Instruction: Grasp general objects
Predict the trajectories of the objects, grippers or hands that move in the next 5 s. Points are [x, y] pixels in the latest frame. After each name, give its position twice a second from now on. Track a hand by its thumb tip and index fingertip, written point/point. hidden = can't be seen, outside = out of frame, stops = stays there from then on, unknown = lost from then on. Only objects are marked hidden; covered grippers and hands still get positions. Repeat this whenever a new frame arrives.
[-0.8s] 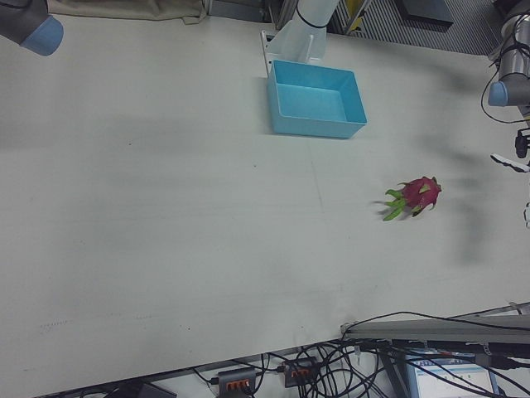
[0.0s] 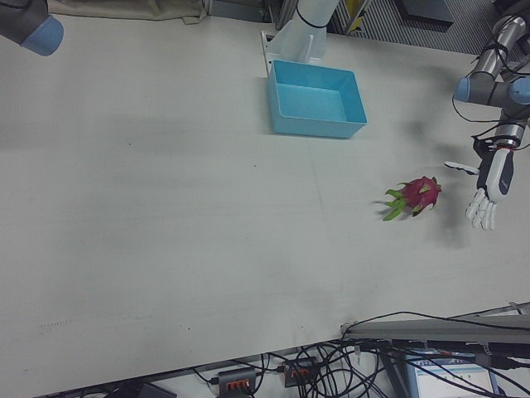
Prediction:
pink dragon fruit: [416, 197] [416, 197] [416, 197] [416, 197] [414, 195] [409, 195] [401, 199] [393, 202] [388, 204] stops
five-fingered robot hand: [445, 163]/[467, 216] [426, 163]/[441, 216] [423, 166]/[434, 216] [421, 169]/[428, 216] [420, 168]/[428, 209] [419, 168]/[428, 202] [416, 169]/[424, 201] [412, 171]/[420, 200] [407, 166]/[416, 211] [398, 160]/[406, 223] [384, 161]/[389, 221]

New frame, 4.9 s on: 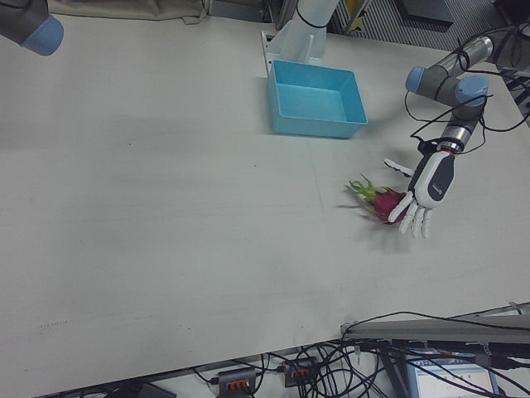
pink dragon fruit: [385, 203] [385, 203] [383, 207] [384, 208] [385, 208] [386, 205] [387, 200] [390, 185] [361, 136] [333, 87] [316, 74]
five-fingered robot hand: [385, 160]/[390, 221] [379, 167]/[382, 224] [382, 175]/[387, 231] [386, 181]/[389, 234] [390, 188]/[391, 237] [386, 188]/[390, 228] [383, 184]/[389, 217] [385, 168]/[392, 204] [364, 124]/[359, 157] [343, 80]/[325, 109] [328, 67]/[305, 94]

